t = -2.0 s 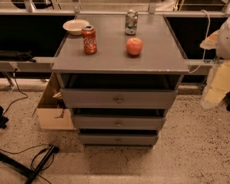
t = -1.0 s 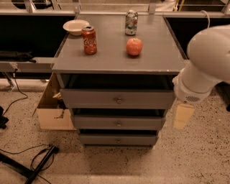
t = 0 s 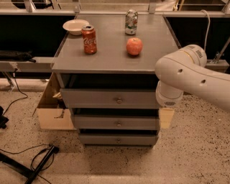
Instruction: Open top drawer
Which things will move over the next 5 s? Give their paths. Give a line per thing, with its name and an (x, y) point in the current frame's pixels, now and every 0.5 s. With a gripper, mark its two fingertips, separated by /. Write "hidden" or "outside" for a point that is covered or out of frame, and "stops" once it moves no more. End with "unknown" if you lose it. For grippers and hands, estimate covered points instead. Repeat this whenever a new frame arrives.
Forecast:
gray drawer with round knob: (119, 90) (119, 90) (119, 90) (119, 90) (119, 90) (119, 91) (119, 92) (119, 93) (119, 95) stops
robot gripper: (164, 132)/(159, 87) (159, 125)/(154, 86) (155, 120)/(151, 87) (153, 117)/(150, 88) (152, 115)/(150, 93) (152, 111)/(151, 98) (153, 108)/(152, 102) (154, 107)/(153, 102) (155, 109)/(154, 104) (156, 110)/(155, 105) (157, 111)/(156, 106)

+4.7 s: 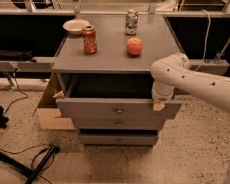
gray drawer with round knob: (119, 95) (119, 96) (119, 98) (119, 99) (119, 100) (119, 100) (119, 101) (119, 103) (119, 105) stops
robot gripper: (156, 110)/(155, 105) (157, 112)/(156, 107) (159, 114)/(157, 109) (160, 117)/(158, 111) (161, 118)/(158, 113) (161, 119)/(159, 113) (162, 121)/(160, 115) (164, 125)/(161, 118) (165, 128)/(162, 120) (166, 129)/(162, 121) (168, 131)/(164, 122)

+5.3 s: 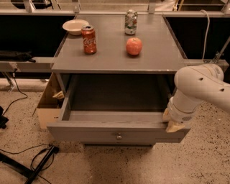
gray drawer with round knob: (119, 107) (119, 107) (119, 107) (119, 108) (119, 108) (119, 108) (119, 109) (119, 116) (119, 119) stops
robot gripper: (169, 132)/(164, 123) (169, 132)/(164, 123) (172, 136)/(164, 120) (177, 144)/(162, 115) (181, 149)/(161, 108) (177, 154)/(160, 118) (172, 154)/(160, 125) (172, 155)/(164, 140) (173, 157)/(166, 146) stops

